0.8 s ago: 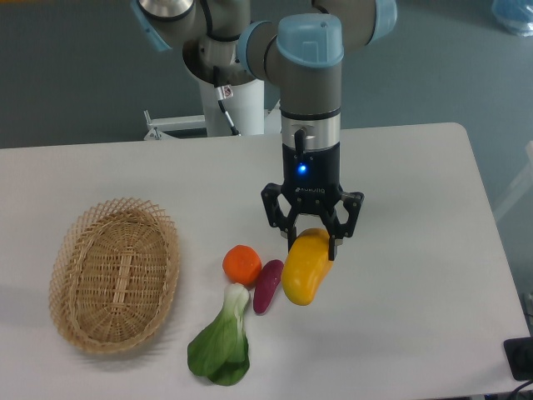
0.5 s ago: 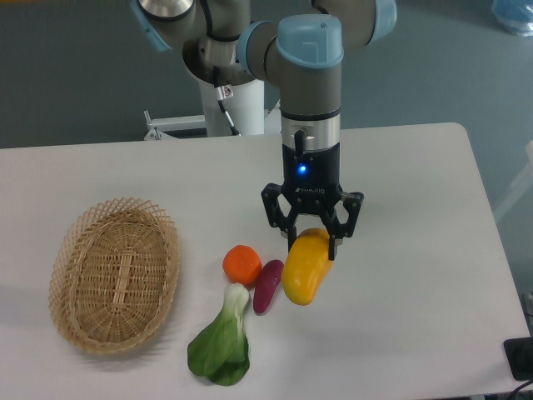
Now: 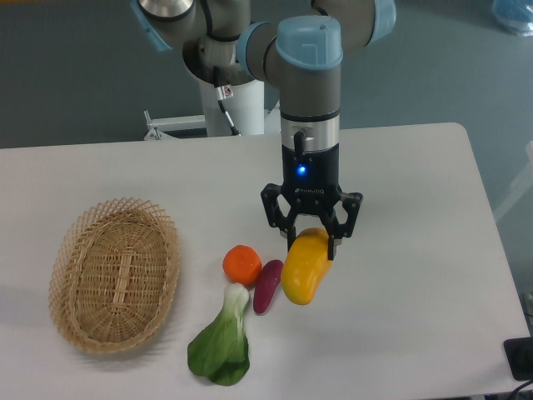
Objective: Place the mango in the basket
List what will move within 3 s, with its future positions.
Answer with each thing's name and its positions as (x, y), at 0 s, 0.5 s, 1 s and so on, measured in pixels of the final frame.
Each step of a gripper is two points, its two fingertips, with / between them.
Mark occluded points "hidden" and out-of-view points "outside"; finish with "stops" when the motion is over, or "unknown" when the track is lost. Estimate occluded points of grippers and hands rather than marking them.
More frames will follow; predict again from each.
yellow mango: (306, 267) (278, 271) (181, 269) (122, 278) (114, 284) (116, 288) (118, 291)
gripper: (330, 258)/(296, 253) (312, 261)/(280, 255) (209, 254)/(179, 249) (135, 269)/(111, 260) (132, 277)/(110, 267) (135, 280)/(112, 269) (138, 280)/(101, 263)

